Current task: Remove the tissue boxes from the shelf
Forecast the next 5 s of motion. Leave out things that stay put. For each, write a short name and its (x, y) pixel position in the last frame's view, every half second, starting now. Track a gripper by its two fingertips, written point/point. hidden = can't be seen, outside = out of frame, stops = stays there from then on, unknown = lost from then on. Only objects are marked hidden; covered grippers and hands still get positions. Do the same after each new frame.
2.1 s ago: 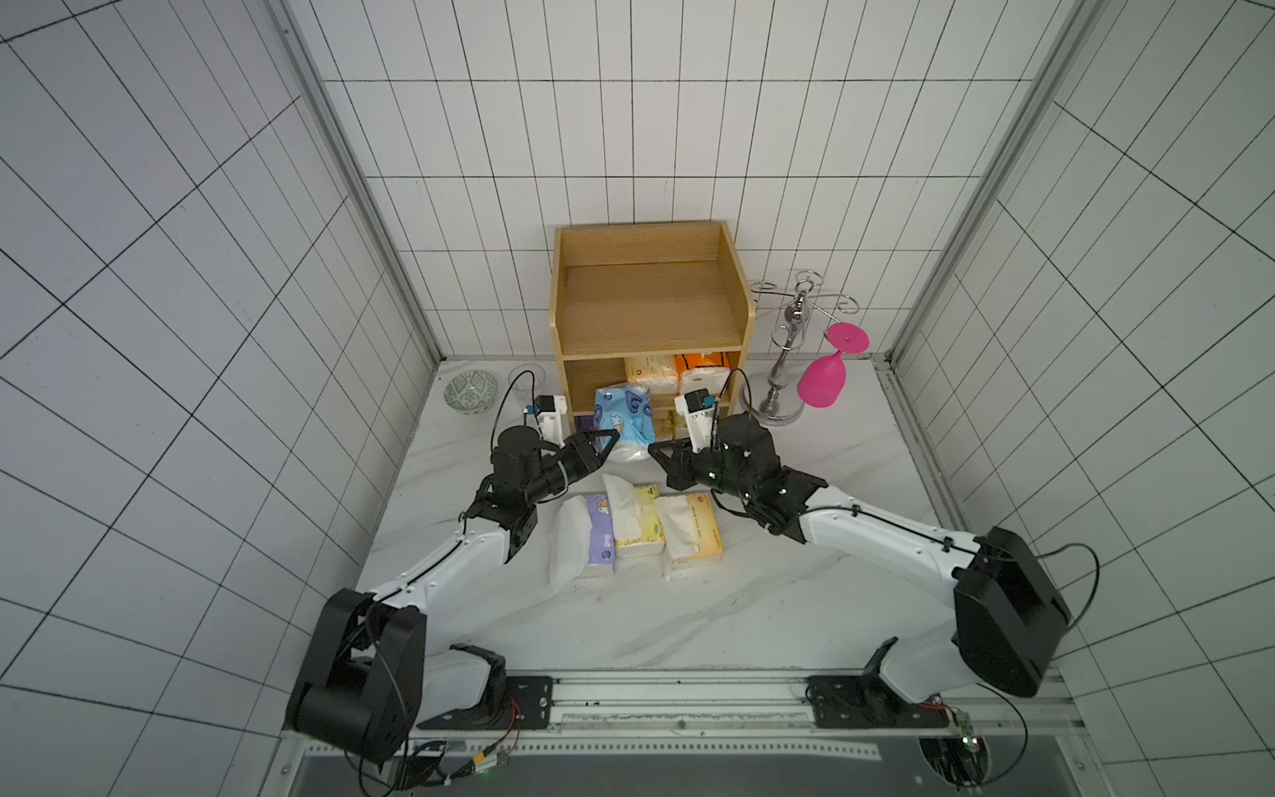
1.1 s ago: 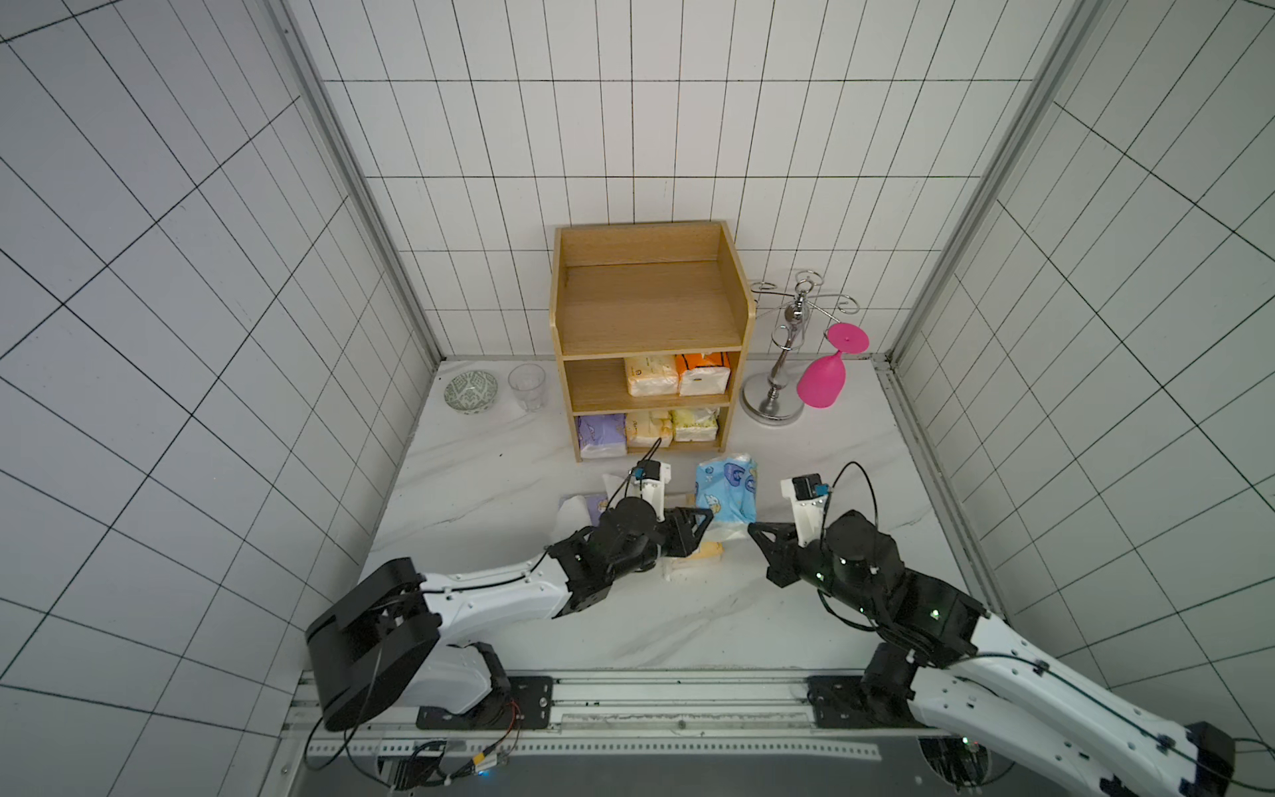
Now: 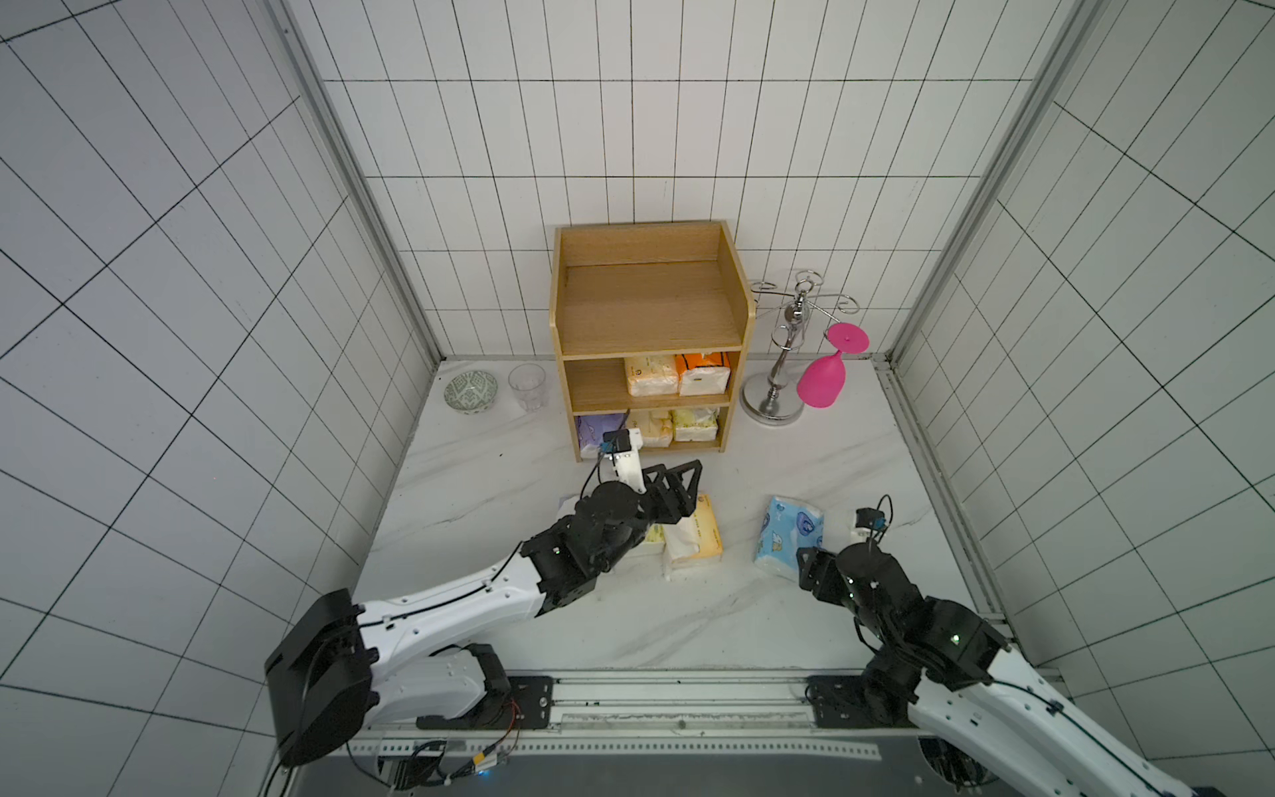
blue tissue pack: (789, 536) (789, 540) (762, 540) (757, 540) (741, 538) stops
robot's left gripper: (664, 468)/(699, 464) (555, 478)/(590, 466) (561, 490)/(595, 477) (557, 493)/(591, 480) (560, 492)/(594, 480) (548, 457)/(580, 441) (546, 452)/(578, 437) (531, 456)/(564, 440) (530, 457)/(563, 441) (530, 458)/(563, 442) (543, 460)/(575, 447)
robot's right gripper: (798, 553)/(839, 564) (797, 515)/(827, 535) (745, 508)/(770, 521) (762, 492)/(789, 505) (750, 538)/(774, 548) (744, 440)/(764, 451) (682, 391)/(701, 401) (657, 378)/(680, 389) (649, 380)/(660, 384) (640, 389)/(642, 389) (635, 375)/(662, 379)

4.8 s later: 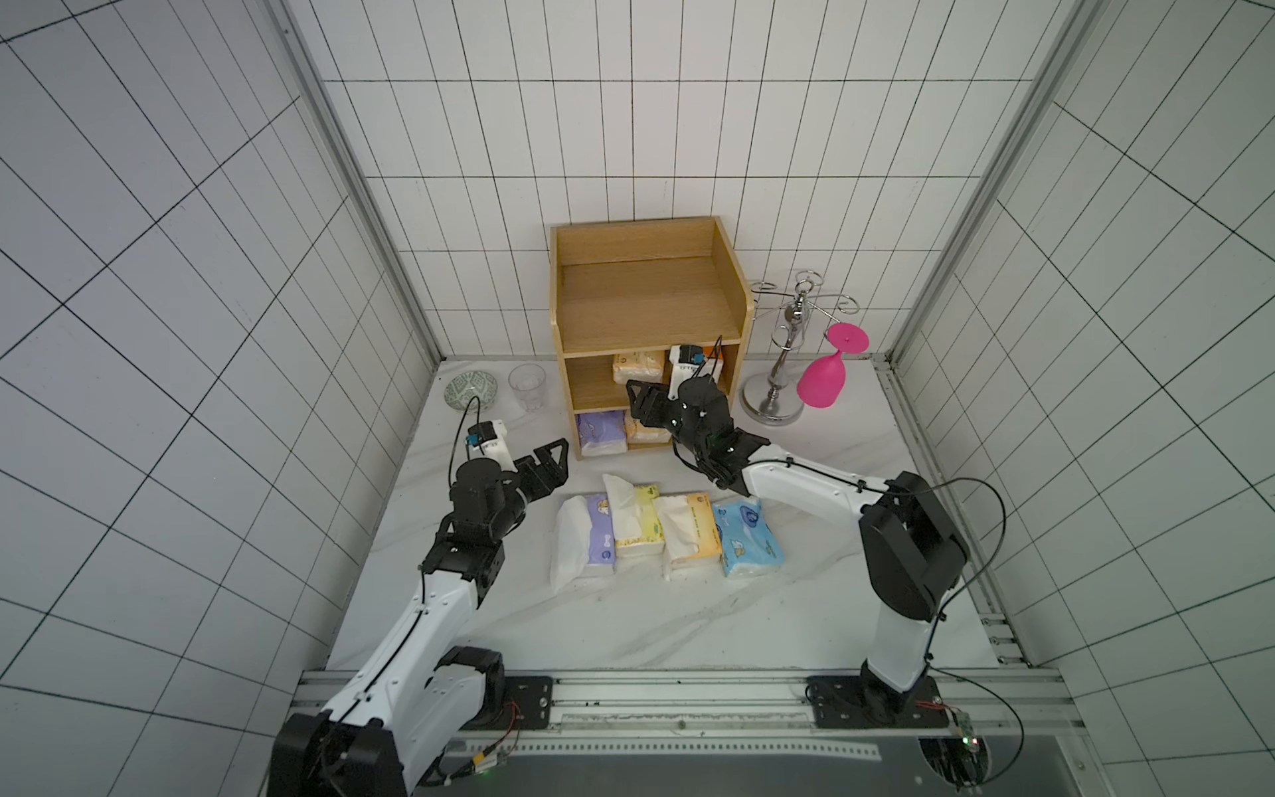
robot's left gripper: (532, 458)/(565, 442) (552, 465)/(583, 453) (556, 464)/(586, 452) (555, 463)/(586, 452) (541, 428)/(572, 414) (540, 429)/(571, 414) (540, 432)/(572, 417) (542, 433)/(573, 418) (552, 407)/(583, 392) stops

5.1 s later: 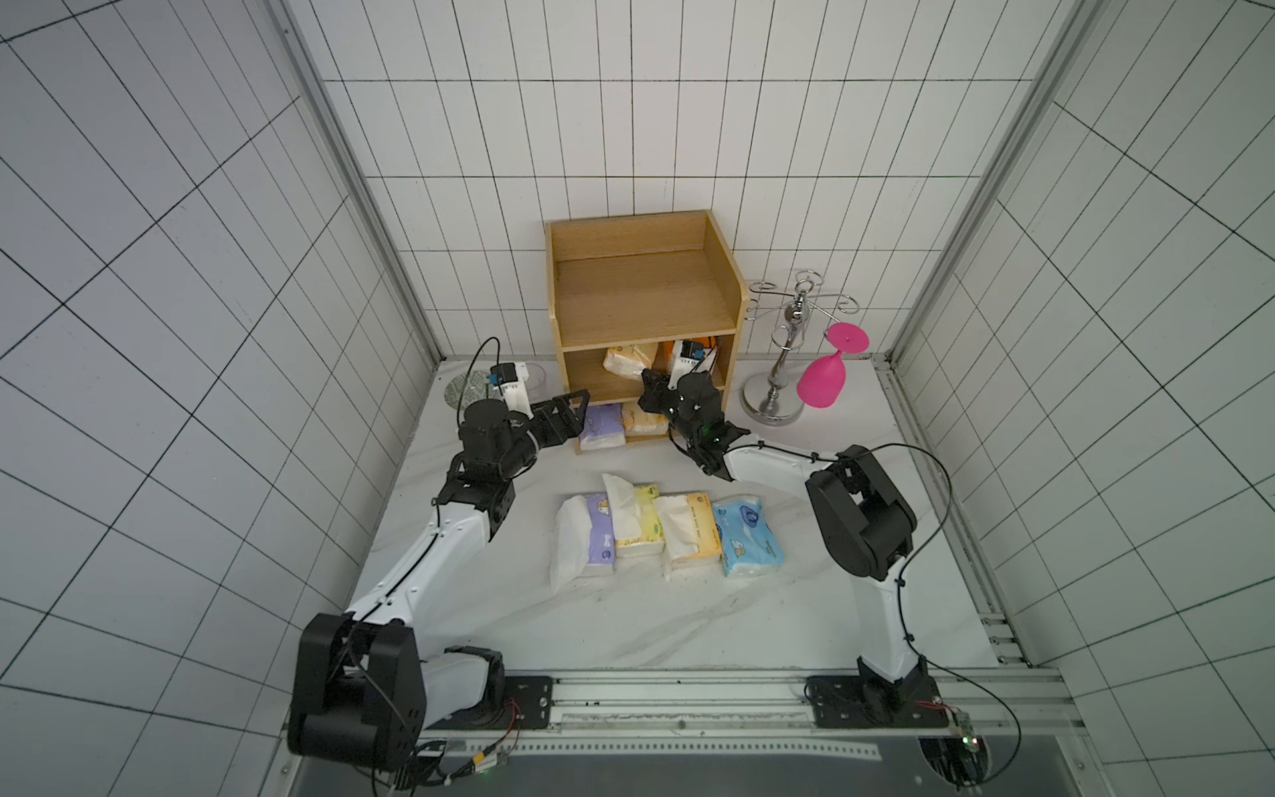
pale orange tissue pack: (632, 357) (634, 371) (632, 371) (630, 371) (630, 375) (634, 389) (685, 444) (765, 472) (794, 497) (801, 509) (799, 518)
robot's left gripper: (553, 403)/(587, 394) (554, 411)/(586, 400) (560, 419)/(589, 406) (561, 424)/(590, 410) (561, 426)/(590, 413) (550, 434)/(580, 421) (570, 447)/(603, 438) (595, 456)/(632, 449) (593, 452)/(632, 447) (584, 446)/(624, 441) (548, 435)/(587, 423)
robot's right gripper: (645, 370)/(647, 371) (652, 397)/(657, 397) (643, 399)/(671, 398) (633, 393)/(661, 391) (639, 390)/(643, 390) (651, 411)/(653, 410) (702, 472)/(705, 471) (785, 485)/(788, 485) (804, 512)/(836, 525) (786, 488)/(814, 497) (779, 519)/(793, 521)

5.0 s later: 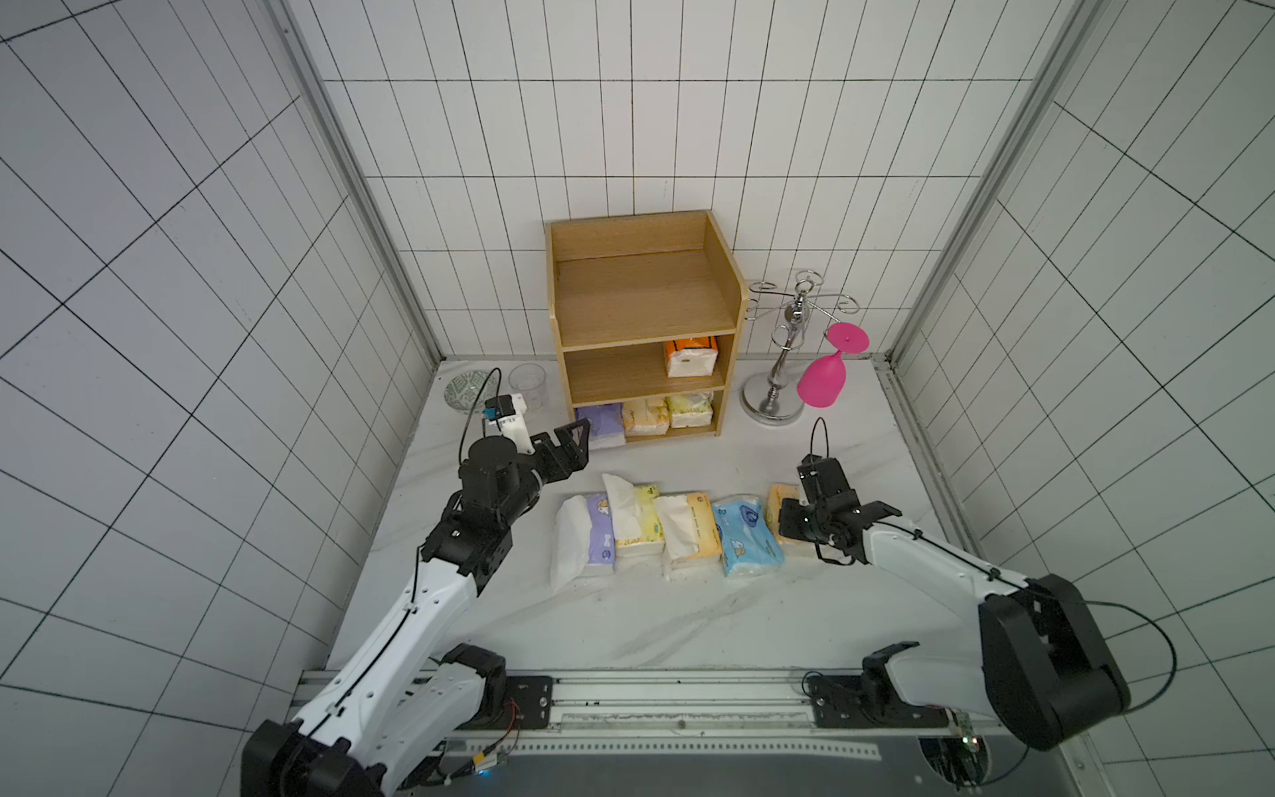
bright orange tissue pack: (689, 353) (689, 353) (689, 353) (692, 352) (701, 351) (701, 351) (696, 344) (695, 344) (693, 368) (702, 414) (703, 455)
robot's left gripper: (548, 435)/(587, 423) (548, 399)/(586, 387) (555, 366)/(593, 356) (563, 363)/(601, 358) (579, 371)/(618, 376) (570, 370)/(609, 374) (564, 370)/(601, 373) (566, 371)/(603, 374) (576, 380)/(612, 379) (584, 377)/(618, 369) (584, 377)/(621, 368)
robot's right gripper: (779, 519)/(793, 521) (780, 495)/(807, 501) (728, 404)/(748, 413) (714, 388)/(733, 398) (700, 377)/(720, 387) (691, 354)/(718, 367) (686, 335)/(714, 350) (701, 340)/(703, 340) (711, 375)/(713, 375) (732, 442)/(734, 442) (738, 472)/(740, 473)

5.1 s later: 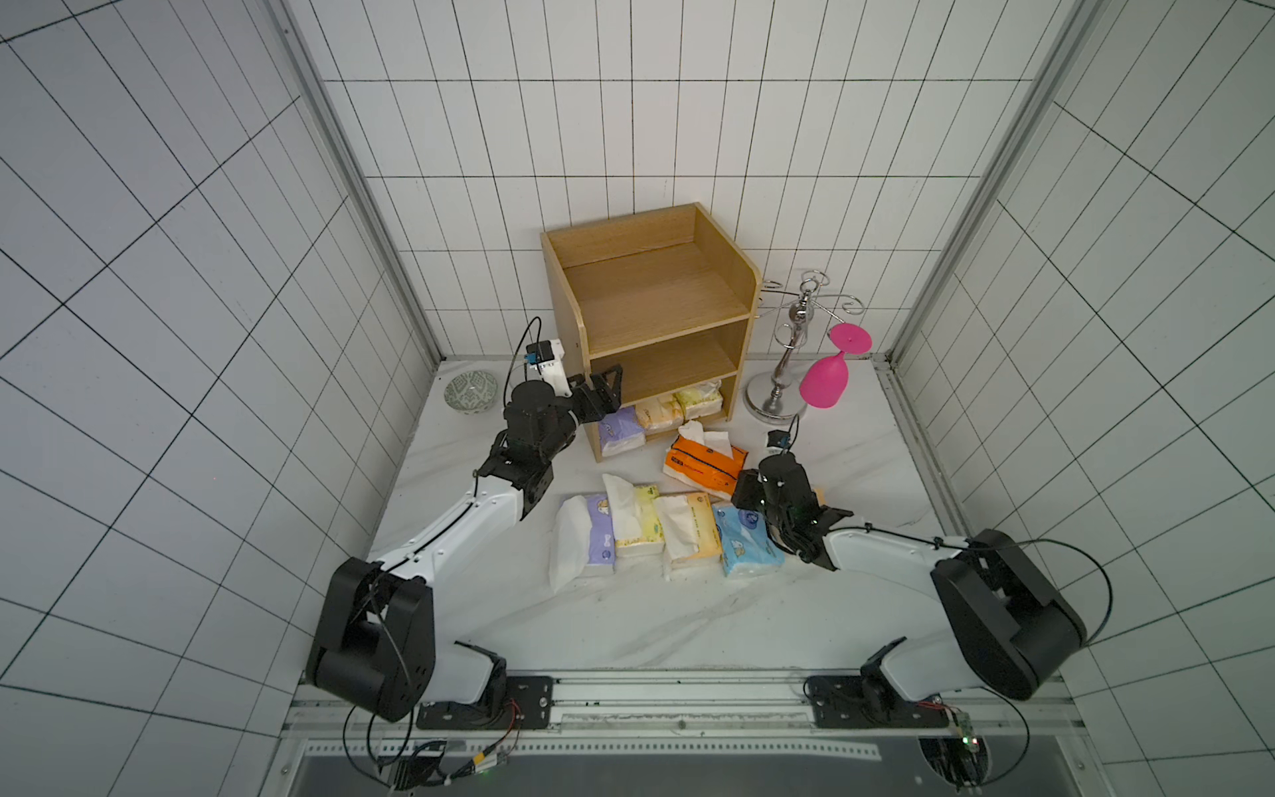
bright orange tissue pack: (703, 460) (737, 460) (735, 455) (749, 448) stops
purple tissue pack: (618, 424) (618, 424) (618, 424) (618, 424) (618, 424) (617, 424) (614, 424) (614, 424) (620, 426) (630, 430) (665, 460)
robot's left gripper: (584, 377)/(621, 369) (584, 377)/(623, 369) (579, 379)/(615, 369) (576, 385)/(612, 376) (574, 382)/(610, 371) (573, 383)/(608, 373) (569, 385)/(602, 375) (569, 386)/(602, 376) (561, 388)/(595, 377) (554, 386)/(589, 373) (549, 398)/(589, 385)
robot's right gripper: (741, 474)/(743, 474) (761, 474)/(789, 480) (707, 464)/(724, 465) (717, 457)/(733, 460) (711, 443)/(730, 449) (654, 439)/(670, 446) (632, 430)/(649, 437) (627, 430)/(642, 435) (638, 442)/(640, 443) (653, 436)/(656, 436) (694, 473)/(697, 473)

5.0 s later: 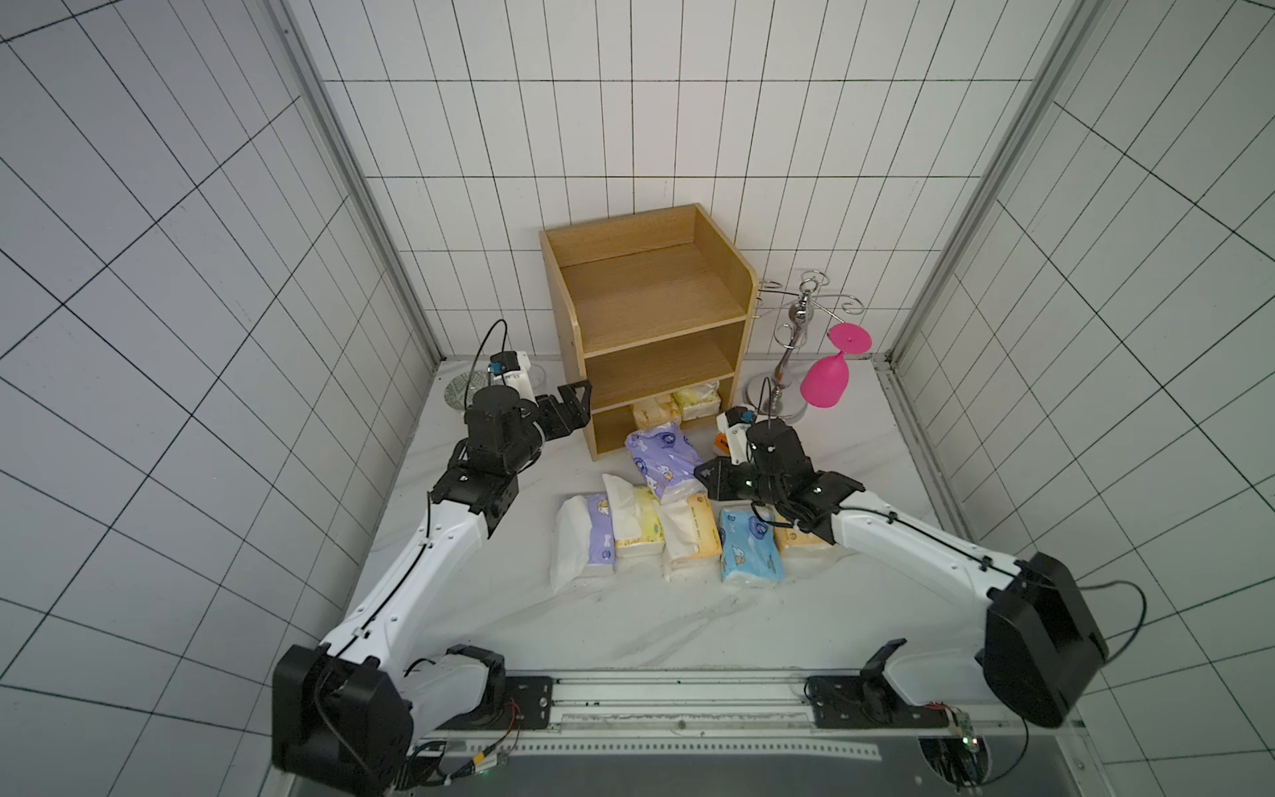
purple tissue pack: (665, 460) (660, 558) (653, 607) stops
pale orange tissue pack: (655, 410) (655, 410) (655, 410) (655, 410) (655, 410) (655, 410) (654, 410) (652, 410) (654, 419) (664, 456) (673, 478)
robot's left gripper: (549, 398)/(589, 385) (540, 429)/(583, 416) (551, 439)/(597, 428) (551, 439)/(598, 427) (559, 410)/(602, 397) (562, 404)/(603, 393) stops
robot's right gripper: (694, 473)/(697, 473) (696, 563)/(699, 562) (684, 614)/(690, 612) (684, 590)/(712, 580) (709, 463)/(732, 470) (672, 433)/(691, 445) (665, 410)/(683, 426) (666, 409)/(674, 416) (673, 424)/(675, 425) (691, 472)/(693, 473) (687, 490)/(708, 496)

